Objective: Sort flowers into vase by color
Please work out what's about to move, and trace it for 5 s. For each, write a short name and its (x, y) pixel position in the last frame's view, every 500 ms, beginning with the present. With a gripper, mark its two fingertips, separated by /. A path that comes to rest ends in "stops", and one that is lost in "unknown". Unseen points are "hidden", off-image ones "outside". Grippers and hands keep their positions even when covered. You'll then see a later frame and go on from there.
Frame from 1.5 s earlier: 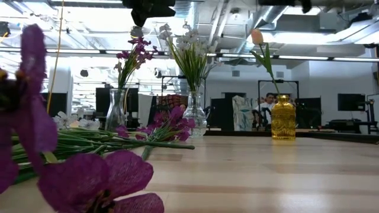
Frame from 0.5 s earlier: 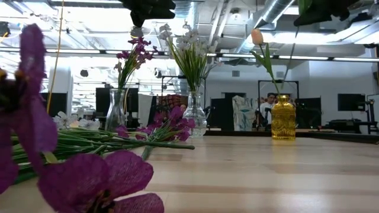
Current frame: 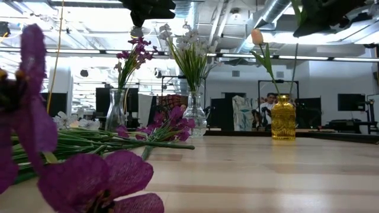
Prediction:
peach tulip: (297, 38) (296, 40) (295, 42) (295, 45) (293, 49) (290, 55) (286, 63) (284, 66) stops
robot's left gripper: (173, 16)/(174, 8) (173, 16)/(174, 8) (173, 16)/(174, 8) (173, 18)/(173, 10) (172, 18)/(173, 10) (172, 18)/(173, 10) (166, 15)/(166, 7) (129, 35)/(128, 27) (90, 53)/(101, 43) (64, 72)/(85, 69) (90, 105)/(110, 101)
robot's right gripper: (295, 36)/(295, 36) (292, 31)/(293, 31) (290, 31)/(291, 32) (294, 43)/(295, 43) (291, 48)/(293, 48) (286, 51)/(290, 51) (282, 59)/(291, 59) (283, 63)/(289, 65) stops

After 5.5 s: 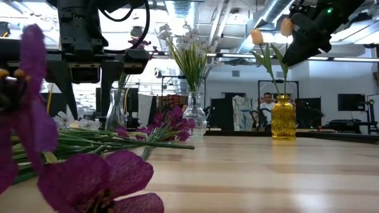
white flower bunch: (107, 134) (107, 134) (102, 135) (97, 134) (95, 127) (94, 120) (72, 79) (92, 45) (119, 10) hidden (189, 0)
purple flower bunch: (62, 151) (62, 151) (57, 159) (52, 166) (45, 168) (39, 169) stops
robot's left gripper: (79, 117)/(102, 115) (79, 122)/(100, 119) (82, 145)/(104, 142) (82, 148)/(103, 144) (93, 146)/(95, 146) (91, 122)/(92, 122) (72, 82)/(73, 82) (87, 46)/(88, 46) outside outside outside
robot's right gripper: (283, 63)/(289, 66) (283, 63)/(289, 66) (284, 63)/(289, 66) (285, 64)/(291, 67) (285, 65)/(291, 67) (285, 65)/(291, 67) (285, 65)/(291, 67) (285, 64)/(291, 67) (274, 55)/(280, 60) (257, 59)/(263, 64) (242, 57)/(248, 63)

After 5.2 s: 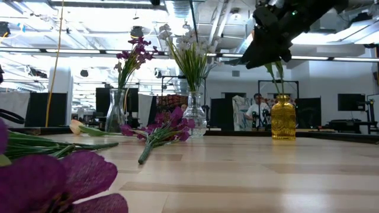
white flower bunch: (189, 0) (195, 10) (200, 20) (203, 30) (202, 36) (202, 43) (199, 49) (192, 57) (186, 64) (183, 67) (182, 68)
round clear glass vase: (194, 117) (194, 117) (194, 117) (194, 117) (192, 117) (190, 117) (184, 117) (178, 117) (173, 117) stops
white flower bunch: (191, 69) (191, 69) (191, 69) (191, 69) (188, 69) (186, 69) (182, 69) (176, 69) (172, 70) stops
robot's left gripper: outside (208, 11)/(208, 11) (207, 24)/(208, 24) (206, 30)/(206, 30) (208, 38)/(208, 38) (204, 47)/(205, 47) (201, 52)/(202, 52) (191, 55)/(192, 55) (184, 66)/(184, 66) (182, 71)/(183, 71) (181, 71)/(186, 71)

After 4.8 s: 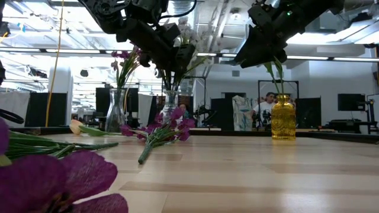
robot's left gripper: (182, 71)/(186, 71) (180, 67)/(186, 67) (173, 57)/(180, 57) (174, 64)/(180, 65) (165, 65)/(169, 67) (149, 70)/(152, 72) (116, 77)/(117, 79) (115, 94)/(122, 88) (133, 109)/(145, 99) (147, 139)/(162, 130) (149, 143)/(164, 137)

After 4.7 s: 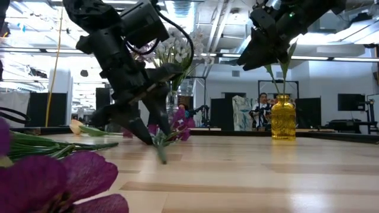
purple flower bunch: (164, 134) (165, 129) (166, 125) (163, 108) (127, 57) (99, 37) (91, 31) (98, 16) (99, 7) (106, 17) (113, 31)
purple flower bunch: (39, 169) (39, 163) (39, 157) (39, 149) (39, 140) stops
robot's left gripper: (152, 145)/(167, 137) (150, 142)/(160, 138) (153, 141)/(154, 140) (146, 106)/(146, 106) (123, 54)/(123, 54) (84, 31)/(84, 31) (77, 35)/(77, 35) (97, 15)/(97, 15) (100, 13)/(100, 13) (104, 18)/(104, 18) (112, 31)/(112, 31)
robot's right gripper: (238, 64)/(244, 69) (241, 67)/(246, 72) stops

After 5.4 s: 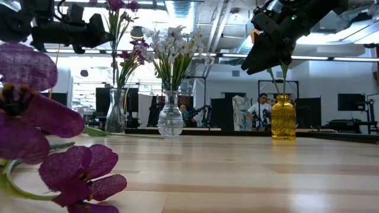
purple flower bunch: (116, 41) (117, 53) (118, 60) (119, 62) (118, 68) (117, 72) stops
robot's left gripper: (114, 37)/(114, 37) (116, 49)/(116, 49) (118, 56)/(118, 56) (117, 57)/(119, 56) (115, 58)/(121, 55) (106, 67)/(113, 64) (101, 67)/(107, 63) (110, 57)/(110, 47) (111, 35)/(103, 19) (101, 14)/outside outside

